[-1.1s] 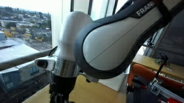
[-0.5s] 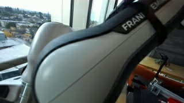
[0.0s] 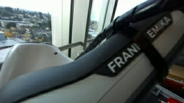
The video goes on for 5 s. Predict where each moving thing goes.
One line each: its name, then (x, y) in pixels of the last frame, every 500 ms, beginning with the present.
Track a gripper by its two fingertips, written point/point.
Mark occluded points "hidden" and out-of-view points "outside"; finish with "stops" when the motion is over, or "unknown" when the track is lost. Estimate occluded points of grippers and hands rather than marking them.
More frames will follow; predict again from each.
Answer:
pale pink shirt with orange lettering: hidden hidden hidden hidden (60, 100) (70, 85) (82, 61) (94, 44) (103, 45) (107, 53) (107, 61)
gripper: outside outside outside outside outside (74, 76)/(75, 77) (86, 51)/(86, 51) (98, 32)/(99, 32) (107, 36)/(107, 37) (109, 49)/(110, 50) (108, 63)/(109, 64)

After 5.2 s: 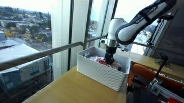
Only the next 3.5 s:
gripper: (107, 66)/(108, 67) (105, 68)/(105, 69) (103, 63)/(105, 67) (103, 51)/(106, 57) (101, 49)/(103, 55) stops

